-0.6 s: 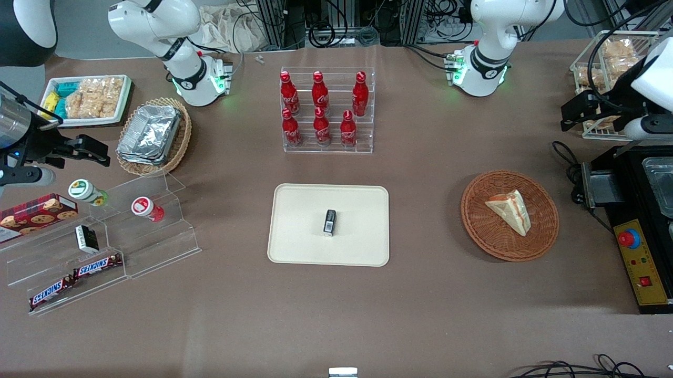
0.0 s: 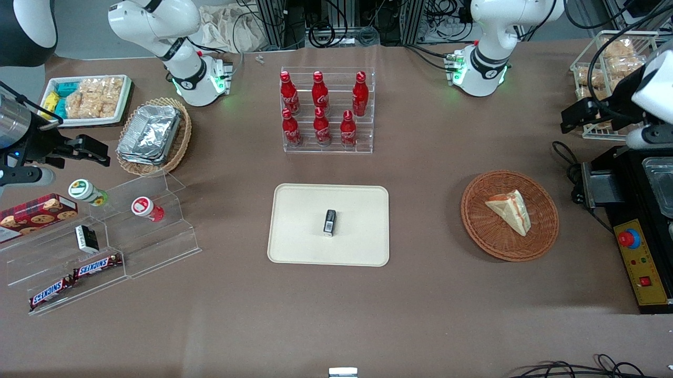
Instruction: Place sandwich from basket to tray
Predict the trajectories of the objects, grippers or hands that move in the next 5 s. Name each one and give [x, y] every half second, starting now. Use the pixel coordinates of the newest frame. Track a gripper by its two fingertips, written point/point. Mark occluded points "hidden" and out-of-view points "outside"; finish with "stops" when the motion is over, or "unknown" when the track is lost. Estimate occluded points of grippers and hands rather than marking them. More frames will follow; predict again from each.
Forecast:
triangular wrapped sandwich: [511, 210] [511, 210] [511, 210] [511, 210] [504, 204] [496, 197] [464, 198] [401, 208] [380, 215] [378, 220] [377, 220]
gripper: [563, 136]/[607, 133] [532, 178]/[564, 163] [513, 208]/[536, 191] [507, 218]/[526, 200] [506, 216]/[517, 205] [515, 199]/[521, 195] [444, 181]/[451, 180] [384, 196]/[391, 196] [377, 207]/[382, 207] [374, 216]/[382, 216] [365, 225]/[393, 225]

